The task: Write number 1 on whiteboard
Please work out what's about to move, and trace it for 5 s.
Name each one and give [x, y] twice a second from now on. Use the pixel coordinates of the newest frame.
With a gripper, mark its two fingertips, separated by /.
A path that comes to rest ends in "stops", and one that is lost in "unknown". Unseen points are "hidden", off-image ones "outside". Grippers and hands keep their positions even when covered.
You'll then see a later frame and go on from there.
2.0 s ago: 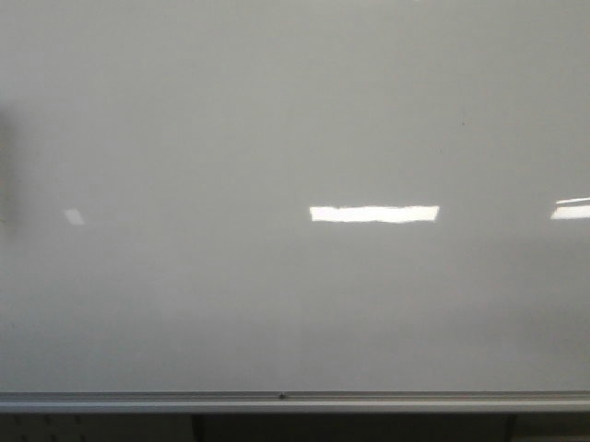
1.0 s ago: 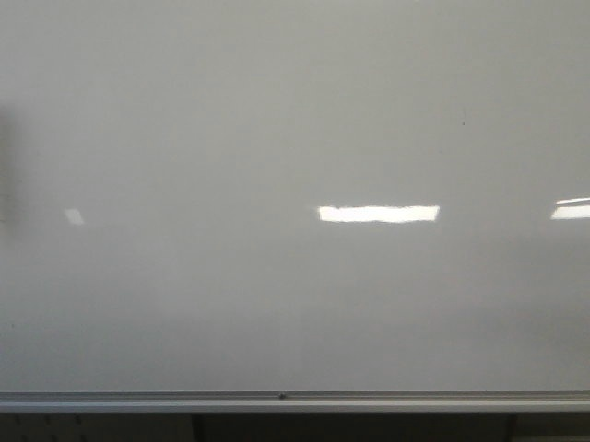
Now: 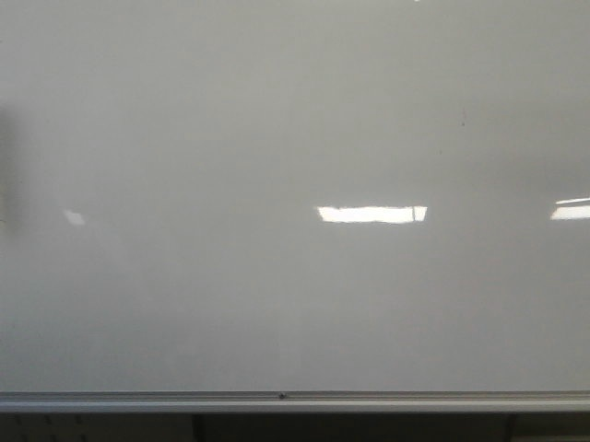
black whiteboard marker with taped body: hidden hidden hidden hidden hidden hidden hidden [50, 195] [184, 247] [224, 250] [249, 206]
robot's left gripper: outside outside outside outside outside outside outside [2, 237]/[13, 238] [156, 314]/[156, 319] [197, 305]/[195, 310] [239, 228]/[238, 229]
robot's right gripper: outside outside outside outside outside outside outside outside outside outside/[545, 28] outside/[406, 88]

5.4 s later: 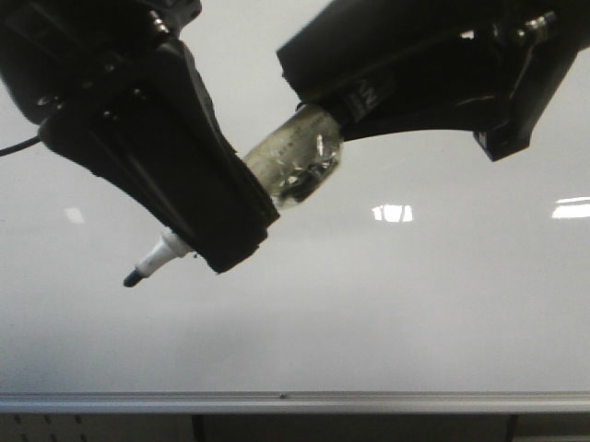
black whiteboard marker with taped body: [268, 172] [271, 175] [400, 160] hidden hidden [535, 4] [526, 4] [513, 5] [509, 5] [512, 13] [508, 28]
robot's left gripper: [237, 230]/[236, 231] [236, 229]/[234, 231] [259, 184]/[266, 179] [272, 151]/[274, 148] stops
robot's right gripper: [341, 38]/[358, 87] [345, 51]/[359, 88] [454, 56]/[466, 82] outside outside outside outside outside outside outside [563, 10]/[584, 16]

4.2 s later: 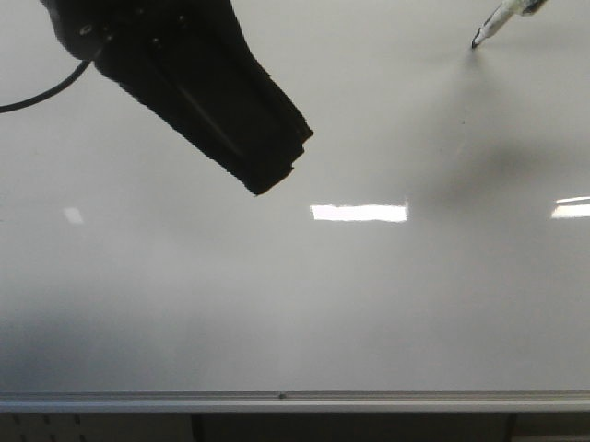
black whiteboard marker with taped body: [515, 4] [510, 19] [506, 34] [479, 41] [357, 15] [310, 11] [275, 39] [190, 72] [12, 114] [2, 151] hidden
robot's left gripper: [273, 150]/[273, 150] [273, 150]/[273, 150] [279, 144]/[279, 144] [308, 116]/[323, 78] [364, 36]/outside outside [370, 19]/[374, 7] [191, 96]/[196, 94] outside outside outside/[6, 216]
robot's right gripper: outside [570, 50]/outside outside outside outside outside outside outside stops

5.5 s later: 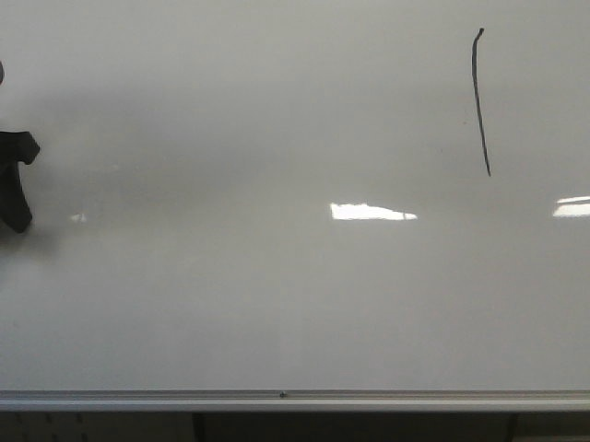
robot's left gripper: outside/[16, 216] outside outside outside stops

